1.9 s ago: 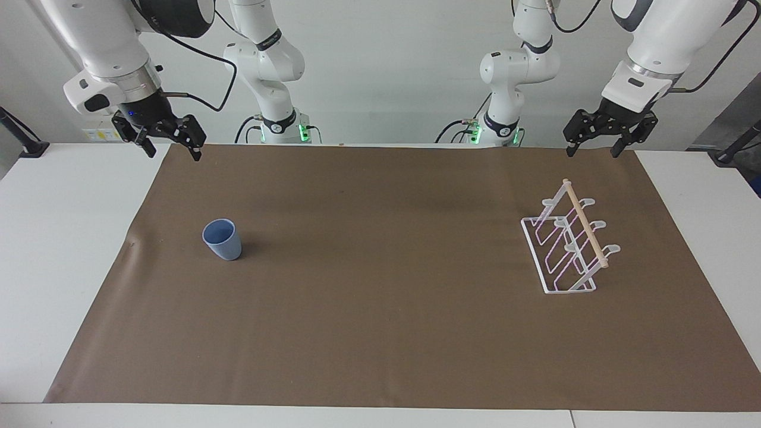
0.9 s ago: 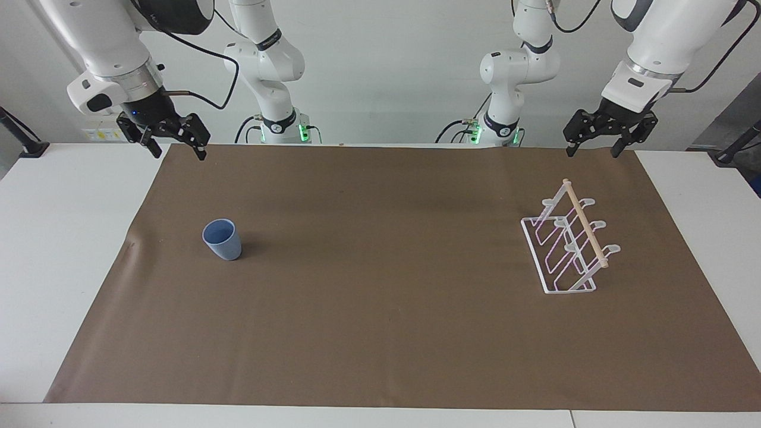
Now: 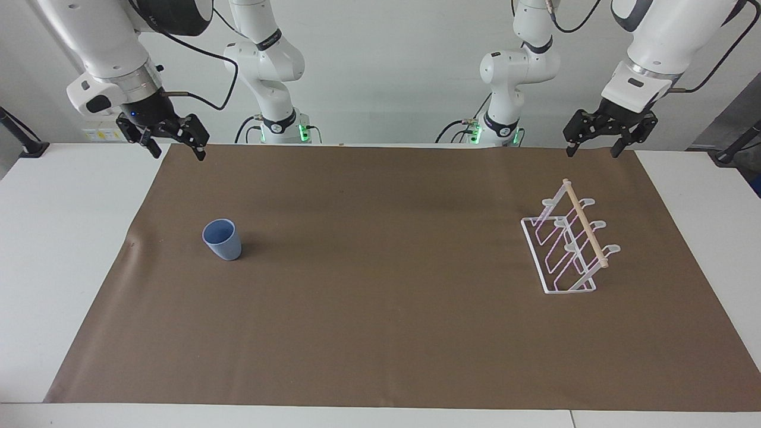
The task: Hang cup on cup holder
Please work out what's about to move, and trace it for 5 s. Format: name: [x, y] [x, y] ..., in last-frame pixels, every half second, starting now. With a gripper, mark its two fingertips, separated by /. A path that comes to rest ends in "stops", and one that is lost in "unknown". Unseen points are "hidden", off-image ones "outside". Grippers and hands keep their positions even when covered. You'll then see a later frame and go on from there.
robot's right gripper: [162, 158]/[203, 160] [173, 183]/[212, 185] [183, 207]/[220, 209] [189, 227]/[223, 229] [191, 230]/[225, 232] [191, 231]/[224, 234] [192, 232]/[224, 234] [194, 231]/[226, 234] [200, 234]/[222, 235] [211, 236]/[213, 236] [212, 236]/[213, 236]

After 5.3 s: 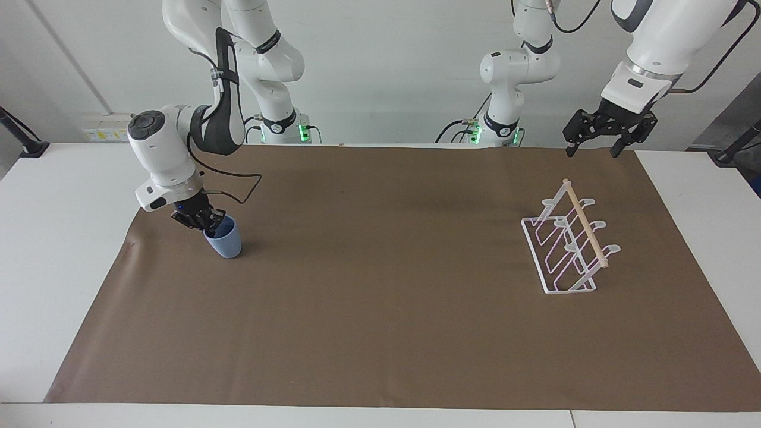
blue cup: [224, 237] [220, 234] [207, 205] [206, 183] [234, 164] [285, 151] [335, 137] [386, 122] [427, 108] [439, 104] [460, 95]
robot's left gripper: [572, 153]/[614, 153] [576, 152]/[617, 151] [582, 152]/[622, 148] [564, 146]/[594, 141] [546, 148]/[563, 138] [516, 159]/[518, 139] [527, 157]/[514, 133] [510, 149]/[497, 123] [474, 145]/[459, 118] [476, 143]/[459, 115] [482, 141]/[463, 113]
robot's right gripper: [210, 236]/[212, 236] [203, 231]/[205, 231] [191, 207]/[193, 207] [187, 183]/[189, 183] [225, 163]/[227, 163] [271, 160]/[273, 159] [311, 146]/[312, 144] [364, 136]/[365, 134] [406, 122]/[408, 121] [439, 110]/[441, 109] [443, 109]/[445, 107]

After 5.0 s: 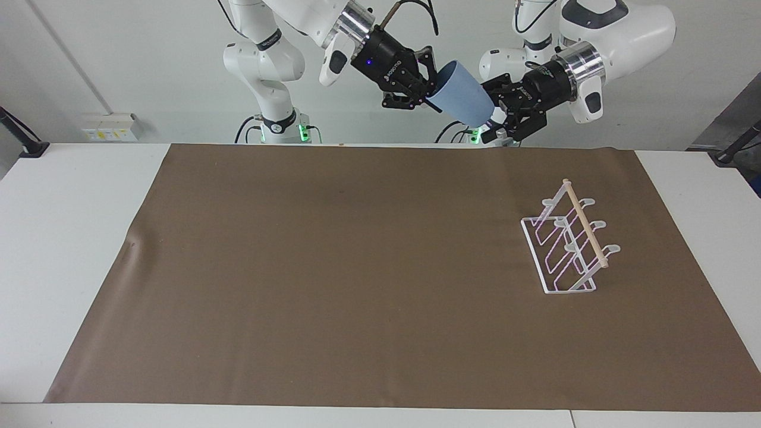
blue cup: [461, 94] [461, 97] [460, 97] [460, 97] [460, 97] [461, 102] [475, 122] [501, 145] [530, 160] [559, 173] [583, 201]
robot's left gripper: [482, 140]/[463, 113] [479, 124]/[461, 99] [475, 129]/[459, 104] [473, 126]/[459, 103] [471, 125]/[460, 107] [472, 126]/[461, 108] [483, 143]/[475, 127] [516, 163]/[511, 148] [548, 174]/[551, 158] [578, 184]/[587, 168] [602, 230]/[613, 212]
robot's right gripper: [443, 109]/[445, 107] [443, 110]/[444, 109] [442, 112]/[444, 110] [442, 112]/[444, 110] [442, 111]/[444, 110] [436, 116]/[447, 107] [418, 122]/[450, 95] [413, 125]/[445, 98] [376, 149]/[413, 129] [318, 170]/[360, 158] [246, 176]/[290, 171]

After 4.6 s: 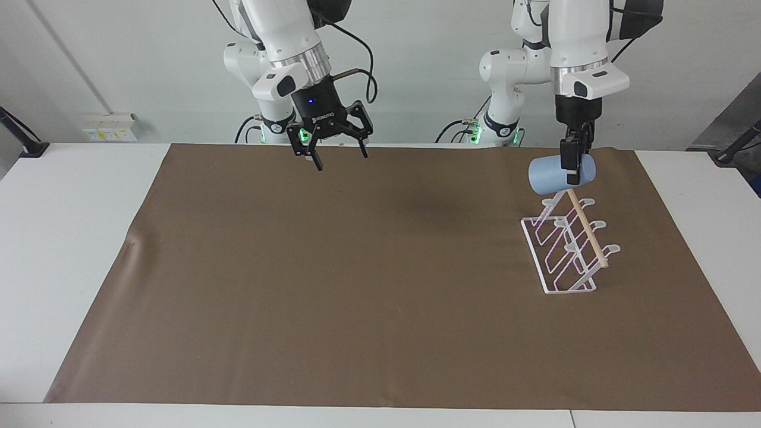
blue cup: [561, 174] [590, 209] [591, 230] [587, 238] [574, 246] [563, 255] stops
robot's left gripper: [592, 191]/[599, 175] [603, 237]/[614, 219] [605, 249]/[617, 229] [596, 251]/[608, 231] [583, 251]/[596, 232] [581, 251]/[597, 226] [582, 249]/[602, 225] [583, 235]/[611, 216] [571, 198]/[608, 186] [591, 170]/[633, 164] [596, 166]/[637, 160]
robot's right gripper: [299, 174]/[341, 162] [234, 175]/[278, 171] [185, 152]/[230, 154] [153, 146]/[195, 151] [158, 143]/[199, 149] stops

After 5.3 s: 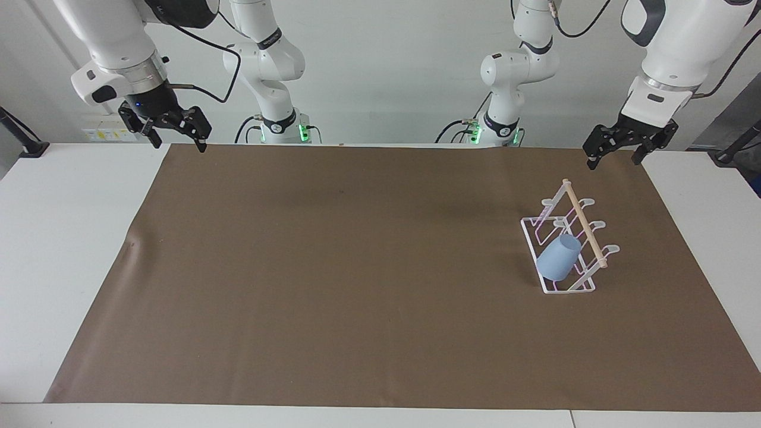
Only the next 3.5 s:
robot's left gripper: [594, 166]/[636, 160] [589, 161]/[632, 157] [586, 158]/[629, 157] [579, 154]/[621, 154] [577, 148]/[619, 148] stops

